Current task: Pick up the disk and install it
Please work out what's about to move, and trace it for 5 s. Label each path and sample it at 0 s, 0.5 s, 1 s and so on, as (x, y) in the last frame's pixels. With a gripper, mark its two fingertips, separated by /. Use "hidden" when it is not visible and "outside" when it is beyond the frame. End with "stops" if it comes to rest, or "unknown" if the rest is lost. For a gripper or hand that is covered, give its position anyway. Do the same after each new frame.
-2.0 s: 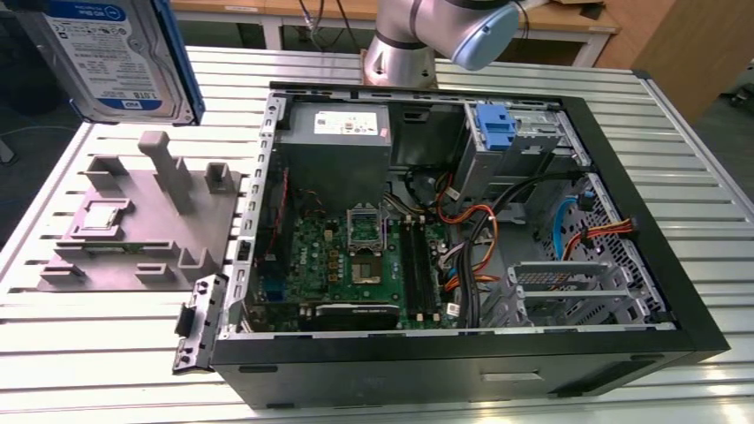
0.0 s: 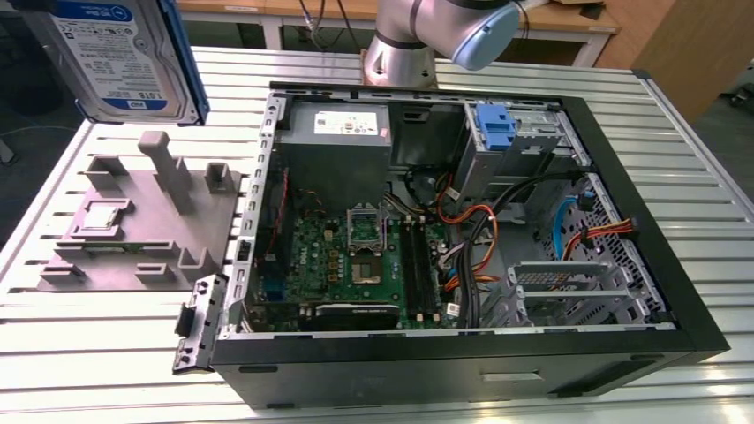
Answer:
gripper: (39, 11)/(51, 1) (40, 11)/(52, 1) (42, 11)/(54, 1) (44, 12)/(55, 1) (45, 12)/(57, 1) (47, 12)/(59, 1) (49, 12)/(60, 1) (50, 12)/(62, 1) stops

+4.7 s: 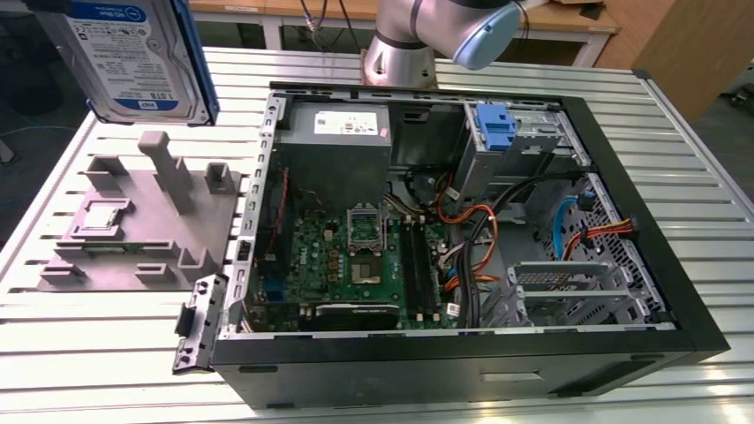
hard disk in blue caddy: (131, 52) (132, 52) (134, 52) (139, 52) (146, 53) (148, 53) (149, 53) stops
gripper: (54, 12)/(66, 1) (56, 13)/(67, 2) (57, 13)/(69, 2) (63, 13)/(75, 2) (71, 13)/(82, 2) (73, 13)/(84, 2) (75, 13)/(86, 2) (76, 13)/(87, 2) stops

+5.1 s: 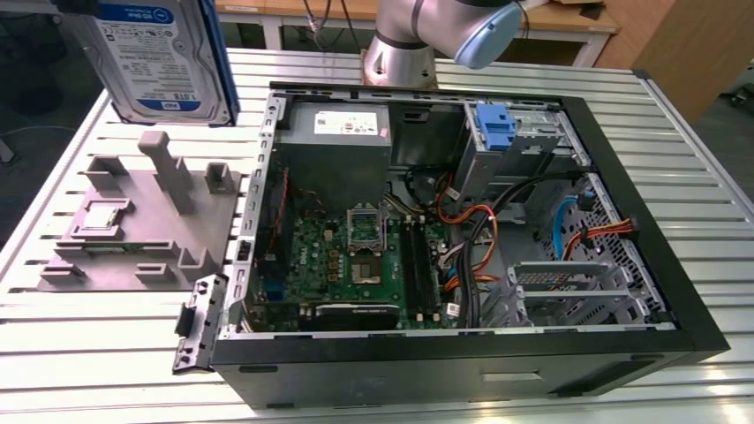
hard disk in blue caddy: (155, 53) (157, 53) (158, 53) (159, 53) (161, 53) (163, 53) (164, 53) (166, 53) stops
gripper: (81, 14)/(92, 2) (83, 14)/(94, 2) (85, 14)/(95, 2) (86, 14)/(97, 2) (89, 14)/(98, 2) (91, 14)/(100, 2) (92, 14)/(102, 2) (94, 15)/(104, 3) stops

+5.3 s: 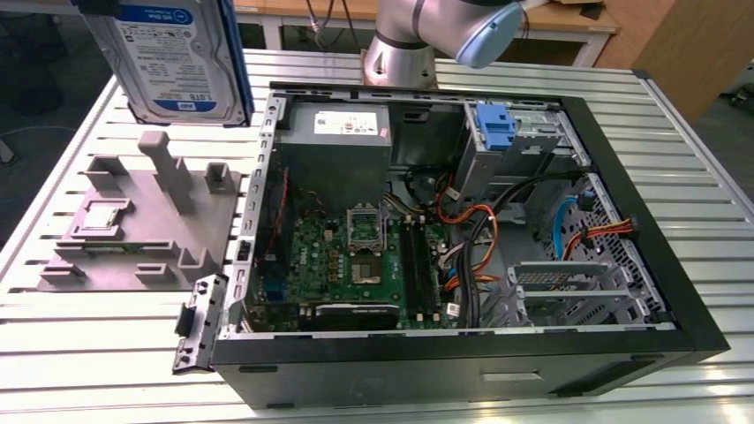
hard disk in blue caddy: (172, 54) (176, 54) (180, 54) (184, 54) (188, 54) (193, 54) (196, 54) (196, 54) (200, 54) stops
gripper: (101, 15)/(111, 4) (106, 16)/(115, 4) (110, 16)/(119, 4) (115, 16)/(124, 4) (120, 16)/(128, 5) (126, 16)/(134, 5) (128, 16)/(137, 5) (129, 16)/(138, 5) (134, 16)/(142, 5) stops

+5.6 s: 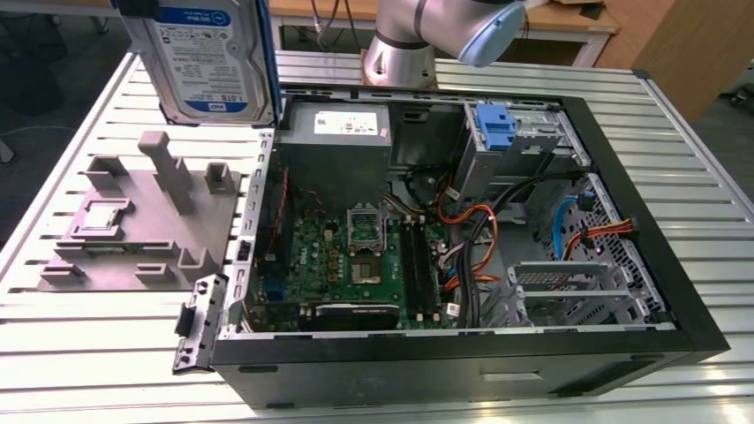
hard disk in blue caddy: (206, 54) (216, 55) (228, 56) (243, 56) (255, 57) (266, 58) (276, 58) (285, 61) (286, 71) (302, 75) (325, 77)
gripper: (140, 18)/(148, 6) (151, 18)/(159, 7) (165, 19)/(172, 7) (183, 20)/(190, 8) (196, 21)/(203, 9) (209, 22)/(215, 11) (222, 24)/(227, 12) (232, 27)/(237, 15) (232, 39)/(237, 26) (251, 44)/(255, 31) (277, 47)/(280, 34)

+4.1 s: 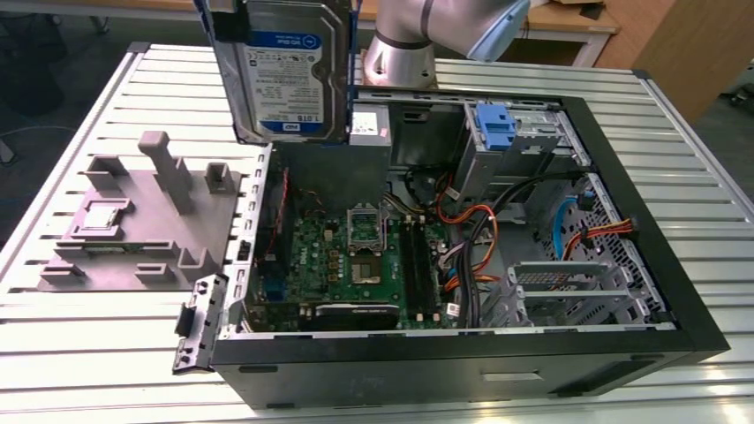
hard disk in blue caddy: (286, 73) (306, 76) (330, 78) (355, 80) (370, 81) (385, 83) (400, 84) (415, 85) (421, 86) (421, 89) (422, 94)
gripper: (232, 41)/(237, 28) (256, 45)/(260, 32) (283, 48)/(286, 35) (312, 52)/(315, 39) (329, 54)/(331, 41) (346, 56)/(347, 43) (363, 57)/(364, 44) (380, 59)/(380, 46) (386, 60)/(386, 47) (387, 63)/(387, 50) (388, 68)/(388, 55)

